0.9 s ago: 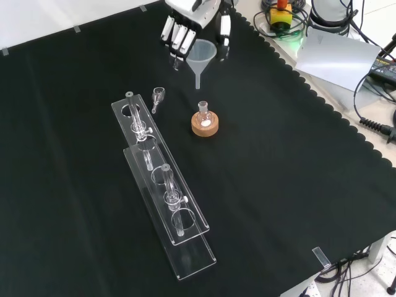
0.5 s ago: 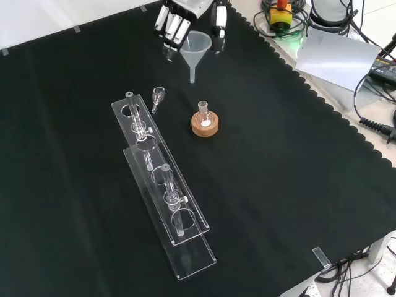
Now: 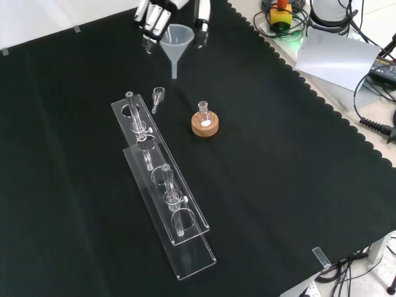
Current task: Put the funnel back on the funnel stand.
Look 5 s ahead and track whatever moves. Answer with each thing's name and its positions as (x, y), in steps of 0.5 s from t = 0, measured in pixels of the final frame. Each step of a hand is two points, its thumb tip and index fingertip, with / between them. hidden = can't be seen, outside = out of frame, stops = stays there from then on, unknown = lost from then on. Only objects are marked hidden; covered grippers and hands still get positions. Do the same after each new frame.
translucent plastic funnel: (176, 46) (150, 51) (133, 62) (128, 69) (124, 75) (121, 82) (120, 88) (123, 89) (126, 93) (129, 104) (129, 104)
white five-fingered robot hand: (199, 46)/(149, 51) (174, 52)/(121, 58) (158, 63)/(105, 71) (152, 70)/(100, 79) (148, 75)/(96, 86) (145, 82)/(94, 93) (144, 88)/(93, 100) (147, 89)/(97, 102) (151, 91)/(100, 104) (162, 88)/(107, 98) (172, 75)/(114, 85)

